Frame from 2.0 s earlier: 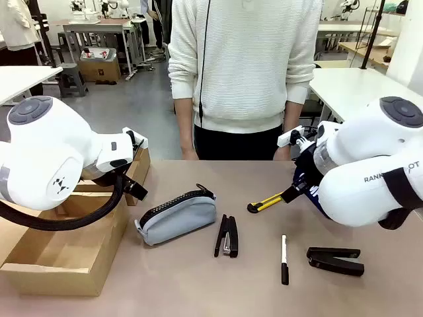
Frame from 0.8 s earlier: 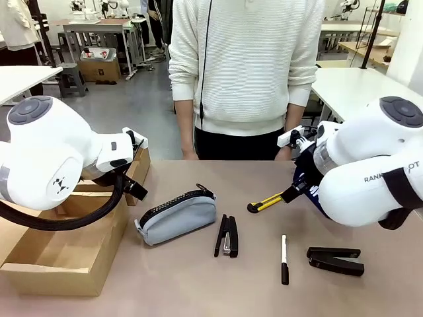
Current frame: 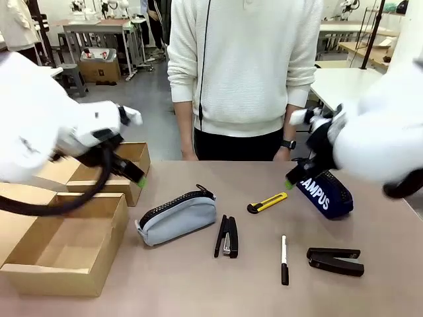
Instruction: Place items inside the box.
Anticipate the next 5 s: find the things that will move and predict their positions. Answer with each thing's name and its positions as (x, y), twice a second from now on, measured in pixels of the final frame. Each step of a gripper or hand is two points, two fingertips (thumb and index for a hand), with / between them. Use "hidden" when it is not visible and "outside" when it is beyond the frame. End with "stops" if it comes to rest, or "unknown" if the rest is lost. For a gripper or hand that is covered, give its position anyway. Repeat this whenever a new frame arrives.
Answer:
black stapler: (335, 261) (335, 261) (335, 261) (335, 261) (335, 261) (330, 251) (306, 201) (260, 158) (169, 147) (107, 162) (108, 166)
hand on the left: (198, 168)/(192, 178) (196, 168)/(191, 178) (196, 168)/(191, 178) (196, 168)/(191, 178) (195, 167)/(190, 177) (195, 163)/(190, 173) (201, 159)/(195, 167) (209, 147)/(203, 159) (176, 146)/(165, 156) (126, 166)/(108, 166) (153, 165)/(142, 171)
hand on the right: (273, 166)/(278, 177) (272, 165)/(277, 176) (272, 165)/(277, 176) (269, 161)/(273, 172) (265, 157)/(268, 167) (311, 222)/(332, 245) (299, 187)/(310, 207) (263, 151)/(265, 170) (234, 139)/(235, 152) (257, 156)/(261, 162) (262, 160)/(266, 169)
robot's left gripper: (147, 187)/(124, 174) (47, 147)/(31, 144) outside outside stops
robot's right gripper: (309, 178)/(285, 188) outside/(409, 131) outside outside outside outside outside outside outside outside outside/(409, 182)

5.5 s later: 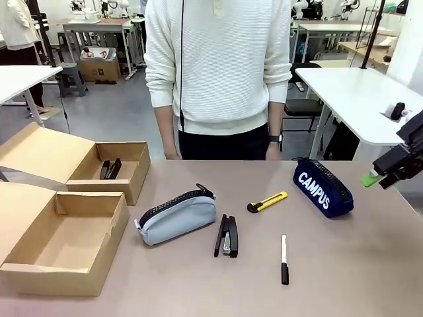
yellow utility knife: (267, 202) (267, 202) (267, 202) (267, 202) (268, 202) (242, 149) (165, 124) (124, 170) stops
hand on the left: (180, 165)/(175, 176) (181, 166)/(176, 176) (185, 166)/(179, 176) (192, 164)/(187, 174) (192, 163)/(187, 173) (214, 145)/(212, 151) (166, 124)/(163, 132) (132, 164)/(117, 165) (148, 144)/(138, 144) (159, 153)/(151, 157) (171, 162)/(164, 170)
hand on the right: (266, 164)/(270, 175) (264, 164)/(268, 175) (262, 166)/(267, 176) (260, 172)/(264, 181) (262, 200)/(266, 211) (244, 149)/(243, 158) (229, 137)/(225, 143) (269, 162)/(273, 173) (264, 164)/(269, 174) stops
robot's right gripper: (380, 188)/(362, 184) (364, 176)/(341, 177) (351, 178)/(325, 179) (339, 186)/(314, 189) (405, 172)/(389, 162) outside outside outside outside outside/(401, 184) (377, 184)/(350, 184)

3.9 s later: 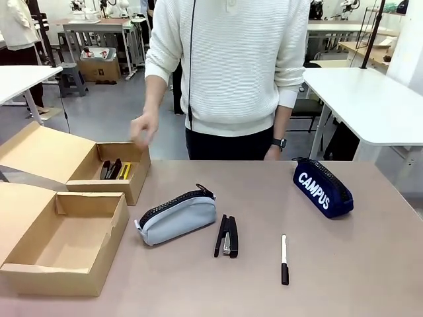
light gray pencil case: (177, 217) (177, 217) (177, 217) (177, 217) (177, 217) (177, 217) (176, 216) (151, 190) (125, 163) (123, 163) (127, 169)
navy CAMPUS pencil case: (323, 188) (323, 188) (323, 188) (323, 188) (323, 188) (323, 188) (325, 188) (336, 189) (348, 190) (338, 193) (323, 197)
hand on the left: (146, 142)/(135, 141) (157, 151)/(148, 155) (168, 160)/(162, 168) (177, 165)/(171, 175) (185, 163)/(180, 174) (199, 145)/(197, 151) (156, 208)/(165, 217) (141, 180)/(138, 184) (127, 152)/(112, 151) (126, 153)/(111, 155) (130, 162)/(116, 167)
robot's right gripper: outside outside/(401, 184) (387, 188)/(359, 187) (349, 181)/(324, 182) (334, 185)/(310, 187) (329, 188)/(312, 189) (327, 187)/(322, 187) (326, 187)/(325, 187) (343, 184)/(341, 183) (355, 192)/(353, 191) (320, 195)/(318, 195)

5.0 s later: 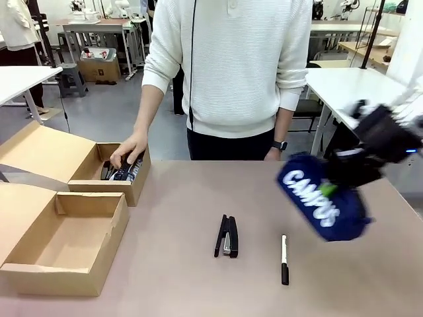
navy CAMPUS pencil case: (323, 197) (253, 201) (182, 204) (118, 208) (77, 213) (63, 217) (54, 223) (53, 232) (60, 238) (61, 237) (63, 234)
white marker with black cap: (284, 260) (284, 260) (284, 260) (284, 260) (284, 260) (284, 260) (284, 260) (284, 260) (284, 255) (283, 239) hidden
hand on the left: (130, 162)/(116, 167) outside outside outside outside outside outside outside outside outside (206, 133)/(200, 143)
hand on the right: (264, 164)/(268, 175) outside outside outside outside outside outside outside (279, 235)/(295, 243) (277, 227)/(287, 233) outside
robot's right gripper: (320, 195)/(318, 195) (197, 198)/(194, 197) (186, 191)/(183, 189) (115, 197)/(112, 196) (83, 199)/(80, 198) (60, 198)/(57, 197) (62, 213)/(59, 212) (59, 223)/(56, 221) (66, 232)/(64, 231) (73, 233)/(54, 227) (75, 236)/(46, 226)

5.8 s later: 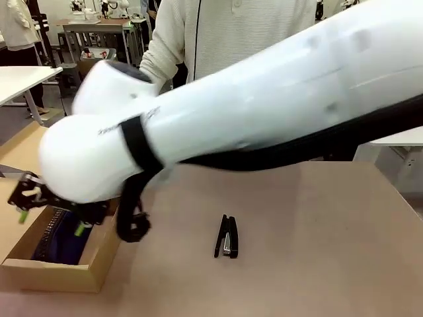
cardboard box with lid: (87, 166) (87, 166) (87, 166) (87, 166) (87, 166) (87, 166) (93, 167) (102, 168) (110, 170) stops
hand on the left: outside outside outside (179, 164)/(174, 174) (177, 164)/(171, 172) (164, 160)/(155, 162) (152, 151)/(140, 151) (141, 138)/(127, 140) (132, 130)/(118, 131) (133, 137)/(121, 135) (134, 144)/(124, 139)
hand on the right: outside outside outside outside (259, 164)/(263, 174) (263, 163)/(267, 175) (232, 158)/(234, 172) (178, 148)/(178, 167) (135, 142)/(133, 164) (133, 149)/(134, 167) (132, 155)/(136, 171)
robot's right gripper: (73, 229)/(23, 216) (161, 257)/(113, 249) (165, 237)/(120, 220) (270, 204)/(250, 166) (357, 121)/(381, 69) (360, 132)/(383, 85) (361, 129)/(384, 81) (361, 130)/(384, 81) (281, 156)/(274, 116) (247, 207)/(216, 187) (254, 229)/(216, 222)

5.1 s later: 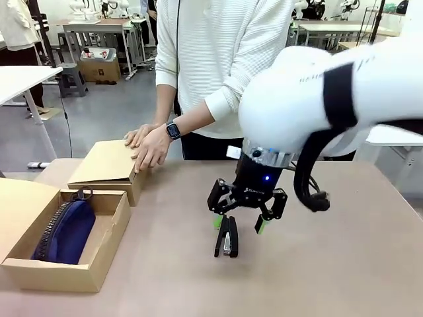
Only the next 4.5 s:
black stapler: (227, 236) (227, 236) (227, 236) (226, 236) (225, 235) (224, 234) (225, 234) (194, 213) (166, 221) (103, 217)
hand on the left: (134, 145)/(125, 139) (134, 147)/(123, 140) (134, 147)/(122, 139) (145, 151)/(134, 148) (162, 159)/(155, 163) (176, 165)/(171, 175) (175, 167)/(170, 177) (174, 165)/(169, 176) outside outside
hand on the right: (132, 157)/(136, 172) (132, 161)/(137, 174) (132, 168)/(138, 179) outside outside outside outside outside outside (282, 164)/(286, 175)
robot's right gripper: (255, 232)/(217, 226) (254, 231)/(218, 220) (252, 244)/(217, 236) (241, 251)/(209, 244) (228, 250)/(219, 248) (222, 244)/(222, 244) (229, 245)/(215, 241) (200, 221)/(185, 218) (162, 236)/(143, 235) (119, 234)/(98, 231)

